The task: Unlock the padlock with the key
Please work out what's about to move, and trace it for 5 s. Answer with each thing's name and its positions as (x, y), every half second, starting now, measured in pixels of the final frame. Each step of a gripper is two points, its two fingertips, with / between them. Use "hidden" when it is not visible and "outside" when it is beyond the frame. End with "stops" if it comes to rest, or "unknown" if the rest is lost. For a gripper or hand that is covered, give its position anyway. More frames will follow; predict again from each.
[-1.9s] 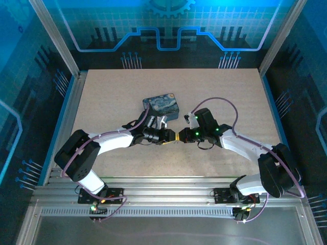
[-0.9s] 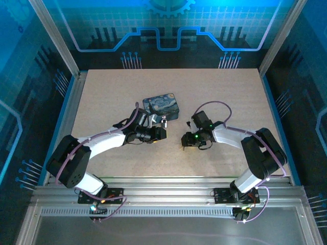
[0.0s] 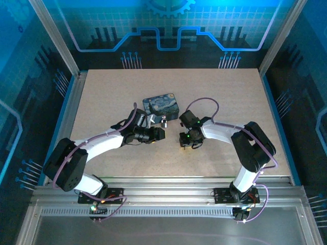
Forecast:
small silver keys on a ring: (182, 145) (178, 142) (178, 142) (176, 138) (170, 134) (163, 129) (161, 129) (158, 129) (159, 128) (161, 127) (163, 126)
robot's left gripper: (161, 138)/(165, 137) (160, 139)/(165, 137) (165, 142)/(169, 140) (166, 141)/(171, 139) (165, 136)/(170, 131) (160, 131)/(164, 121) (159, 128)/(161, 118) (157, 123)/(157, 120) (157, 122)/(157, 122) (159, 122)/(160, 122) (164, 122)/(164, 122)
robot's right gripper: (183, 144)/(187, 144) (182, 142)/(182, 142) (181, 143)/(181, 143) (177, 139)/(177, 139) (173, 134)/(173, 134) (165, 128)/(165, 128) (157, 128)/(157, 128) (157, 127)/(157, 127) (159, 128)/(159, 128) (168, 123)/(171, 124) (167, 128)/(170, 128)

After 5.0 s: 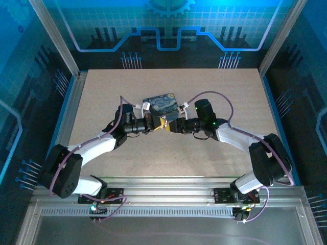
small silver keys on a ring: (163, 126) (164, 125) (164, 123) (165, 122) (164, 125) (168, 128) (169, 129) (169, 130) (169, 131) stops
robot's left gripper: (164, 122)/(164, 122) (165, 122)/(165, 122) (165, 120)/(165, 120) (166, 118)/(166, 118) (163, 122)/(165, 120) (159, 124)/(162, 122) (162, 125)/(166, 126) (166, 129)/(169, 131) (169, 131)/(171, 132) (171, 132)/(171, 132) (171, 133)/(171, 133)
robot's right gripper: (167, 128)/(170, 129) (167, 124)/(169, 124) (167, 121)/(168, 122) (167, 119)/(167, 119) (168, 122)/(168, 122) (171, 123)/(171, 123) (173, 128)/(173, 128) (173, 128)/(173, 128) (172, 127)/(172, 127) (173, 126)/(173, 126) (177, 123)/(180, 123)

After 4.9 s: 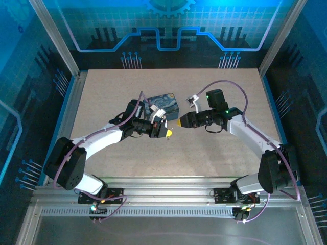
robot's right gripper: (177, 123)/(180, 123) (172, 124)/(176, 125) (171, 127)/(173, 127) (170, 125)/(172, 126) (170, 126)/(172, 127) (170, 126)/(170, 126) (172, 127)/(172, 127) (173, 128)/(173, 128) (179, 126)/(179, 126) (179, 129)/(179, 129) (177, 129)/(177, 129)

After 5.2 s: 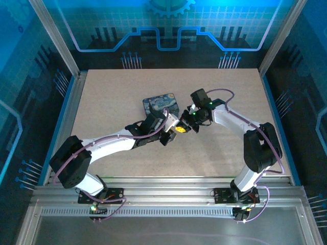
small silver keys on a ring: (174, 129) (171, 129) (168, 129) (166, 128) (167, 122) (167, 118) (167, 118) (168, 120) (168, 125) (168, 131) (167, 133)
robot's left gripper: (172, 132)/(175, 134) (174, 132)/(174, 132) (168, 131)/(168, 131) (166, 126)/(166, 126) (166, 121)/(166, 121) (166, 118)/(166, 118) (167, 118)/(167, 118) (167, 119)/(167, 119) (166, 121)/(168, 121) (166, 123)/(168, 124) (167, 124)/(168, 125)
robot's right gripper: (176, 129)/(176, 129) (177, 129)/(177, 129) (175, 125)/(179, 127) (172, 125)/(173, 126) (169, 120)/(170, 120) (168, 121)/(169, 121) (167, 121)/(168, 120) (169, 122)/(169, 122) (169, 125)/(169, 125) (169, 130)/(169, 130) (169, 132)/(169, 132)

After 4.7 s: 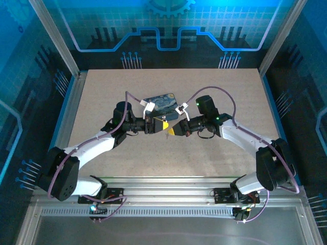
small silver keys on a ring: (168, 134) (167, 133) (166, 131) (166, 125) (167, 117) (165, 116) (165, 115) (165, 114) (164, 114) (163, 115) (165, 118)
robot's left gripper: (166, 123)/(168, 125) (167, 124)/(169, 125) (168, 124)/(168, 124) (168, 116)/(168, 116) (166, 109)/(166, 109) (166, 109)/(166, 109) (165, 109)/(165, 109) (165, 107)/(165, 106) (164, 107)/(164, 107) (163, 107)/(163, 107) (159, 113)/(162, 111)
robot's right gripper: (169, 132)/(169, 132) (169, 132)/(169, 132) (168, 132)/(168, 132) (171, 128)/(173, 129) (170, 116)/(172, 118) (166, 115)/(168, 117) (166, 113)/(167, 114) (165, 111)/(166, 113) (165, 112)/(165, 113) (164, 114)/(164, 114) (168, 119)/(168, 119)

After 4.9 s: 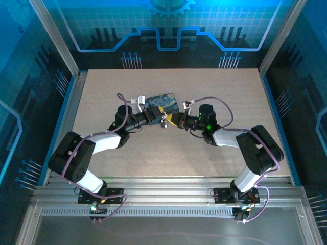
small silver keys on a ring: (165, 116) (167, 123) (169, 128) (169, 128) (168, 127) (170, 123) (171, 120) stops
robot's left gripper: (160, 111)/(163, 109) (162, 119)/(165, 118) (164, 122)/(166, 121) (168, 122)/(169, 121) (168, 122)/(168, 122) (169, 116)/(169, 116) (170, 115)/(170, 115) (170, 114)/(170, 114) stops
robot's right gripper: (167, 118)/(167, 118) (171, 123)/(171, 123) (171, 128)/(171, 128) (170, 127)/(170, 127) (170, 127)/(170, 127) (169, 126)/(171, 127) (174, 116)/(176, 118) (173, 118)/(175, 120) (171, 118)/(172, 119) stops

